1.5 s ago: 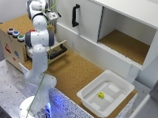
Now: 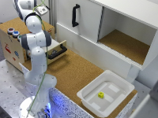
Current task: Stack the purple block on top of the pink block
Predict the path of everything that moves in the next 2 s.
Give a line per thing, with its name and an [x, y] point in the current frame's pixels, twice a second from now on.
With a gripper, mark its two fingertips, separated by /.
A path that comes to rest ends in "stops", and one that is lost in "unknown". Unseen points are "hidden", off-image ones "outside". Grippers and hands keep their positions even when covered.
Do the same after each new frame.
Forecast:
gripper: [33, 22]/[30, 23] [33, 23]/[31, 24] [34, 24]/[31, 25] [35, 19]/[29, 22] [29, 15]/[23, 20]

